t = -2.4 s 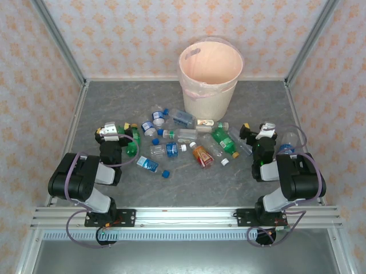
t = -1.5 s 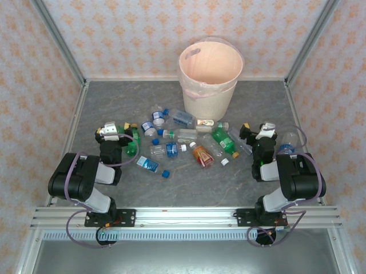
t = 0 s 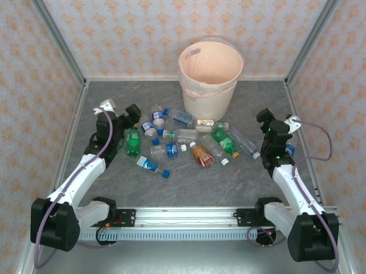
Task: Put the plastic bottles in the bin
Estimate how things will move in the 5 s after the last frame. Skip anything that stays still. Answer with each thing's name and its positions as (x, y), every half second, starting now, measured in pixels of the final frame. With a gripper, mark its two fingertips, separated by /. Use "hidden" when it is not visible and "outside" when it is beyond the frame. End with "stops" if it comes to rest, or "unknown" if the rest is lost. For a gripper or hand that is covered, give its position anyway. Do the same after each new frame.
clear bottle with blue label and white cap: (288, 146) hidden hidden (281, 143) (273, 140) (271, 140) (271, 140) (272, 133) (264, 110) (237, 78) (221, 59)
robot's left gripper: (118, 115)/(134, 106) (142, 126)/(160, 121) (139, 130)/(156, 126) (137, 130)/(155, 126) (137, 129)/(154, 125) (137, 130)/(154, 125) (146, 132)/(163, 130) (161, 131)/(178, 133) (157, 121)/(175, 122) (146, 118)/(165, 116) (136, 117)/(156, 115)
robot's right gripper: (269, 111)/(283, 126) (271, 123)/(285, 139) (288, 130)/(299, 148) (280, 131)/(291, 147) (266, 131)/(279, 145) (263, 138)/(275, 150) (264, 138)/(274, 147) (267, 133)/(275, 142) (258, 102)/(268, 109) (224, 59)/(236, 65) (213, 56)/(225, 61)

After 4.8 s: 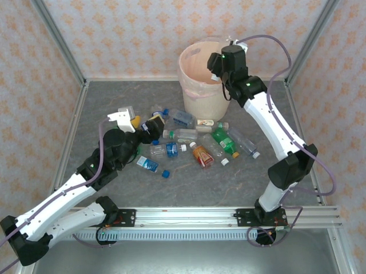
clear bottle with blue label and blue cap: (150, 166) (150, 166) (150, 166) (150, 166) (150, 166) (150, 166) (150, 166) (150, 166) (150, 166) (150, 159) (150, 149)
robot's left gripper: (139, 117)/(159, 115) (134, 116)/(154, 114) (135, 117)/(155, 115) (137, 122)/(156, 118) (136, 138)/(153, 129) (137, 163)/(151, 150) (145, 177)/(159, 164) (139, 170)/(151, 157) (141, 169)/(152, 158) (143, 167)/(151, 159) (142, 155)/(149, 147)
robot's right gripper: (215, 58)/(227, 63) (211, 56)/(224, 61) (207, 54)/(229, 62) (219, 70)/(241, 78) (225, 102)/(246, 108) (225, 116)/(245, 120) (226, 119)/(245, 123) stops

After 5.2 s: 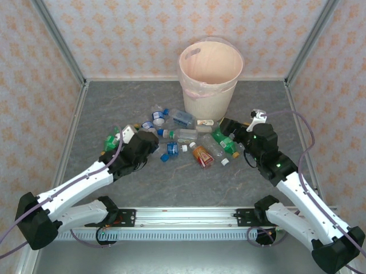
clear bottle with blue label and blue cap: (150, 145) (174, 90) (192, 62) (199, 61) (203, 76) hidden hidden hidden hidden hidden hidden
robot's left gripper: (145, 144)/(152, 137) (161, 94)/(172, 87) (187, 52)/(198, 46) (190, 55)/(201, 50) (186, 55)/(206, 46) (176, 62)/(199, 54) (123, 96)/(143, 86) (96, 135)/(112, 121) (96, 144)/(110, 130) (107, 150)/(119, 135) (103, 145)/(116, 131)
robot's right gripper: (225, 119)/(243, 124) (227, 119)/(245, 124) (230, 118)/(249, 123) (231, 118)/(249, 122) (231, 118)/(249, 122) (229, 118)/(247, 123) (220, 119)/(237, 121) (192, 134)/(208, 131) (182, 140)/(198, 135) (183, 138)/(200, 133) (184, 137)/(201, 132)

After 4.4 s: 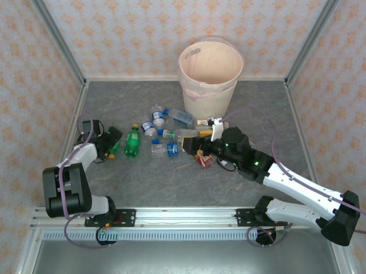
green bottle with yellow cap: (113, 141) (112, 140) (111, 140) (120, 124) (132, 104) (156, 82) (184, 59) (198, 68) (204, 78) hidden hidden
robot's left gripper: (106, 150)/(118, 135) (104, 146)/(117, 132) (105, 144)/(115, 134) (103, 137)/(110, 129) (123, 107)/(131, 99) (160, 77)/(169, 70) (180, 56)/(191, 49) (188, 52)/(199, 47) (186, 53)/(202, 44) (177, 78)/(196, 73) (158, 119)/(176, 118)
robot's right gripper: (183, 138)/(200, 133) (184, 138)/(201, 133) (186, 136)/(202, 131) (186, 136)/(203, 132) (197, 130)/(214, 127) (211, 124)/(229, 125) (218, 125)/(236, 126) (221, 126)/(239, 128) (221, 128)/(239, 130) (226, 127)/(245, 131) (233, 124)/(253, 132)

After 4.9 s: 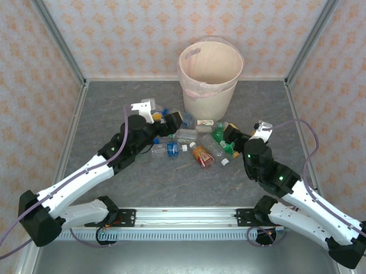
clear bottle with white cap: hidden hidden (243, 142) (242, 143) (243, 145) (246, 145) (247, 145) (246, 145) (249, 146) (253, 115) (242, 73)
robot's left gripper: (161, 114)/(179, 112) (152, 131)/(168, 130) (151, 134)/(167, 134) (151, 135)/(167, 134) (151, 134)/(167, 134) (151, 134)/(167, 134) (157, 135)/(172, 136) (157, 136)/(172, 138) (148, 133)/(164, 134) (146, 126)/(162, 126) (139, 123)/(156, 120)
robot's right gripper: (231, 125)/(252, 132) (239, 121)/(259, 130) (236, 129)/(255, 135) (234, 134)/(254, 139) (235, 134)/(254, 140) (240, 140)/(255, 147) (240, 140)/(252, 146) (239, 141)/(249, 146) (242, 141)/(252, 146) (248, 110)/(258, 116) (237, 67)/(245, 73)

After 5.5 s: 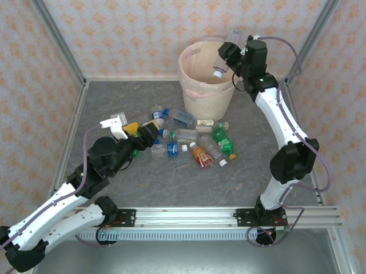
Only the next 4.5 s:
green bottle with yellow cap: (223, 142) (223, 142) (223, 142) (223, 142) (223, 142) (223, 142) (223, 142) (224, 143) (225, 143) (230, 135)
robot's left gripper: (137, 123)/(154, 121) (137, 123)/(154, 121) (142, 128)/(159, 127) (146, 133)/(163, 132) (151, 134)/(168, 133) (151, 134)/(167, 133) (151, 137)/(168, 136) stops
robot's right gripper: (222, 48)/(229, 55) (215, 43)/(229, 55) (220, 73)/(238, 81) (223, 118)/(243, 123) (227, 124)/(248, 128) (221, 134)/(236, 135) (220, 138)/(235, 139) (218, 141)/(233, 142) (219, 142)/(233, 144) (225, 134)/(236, 136)

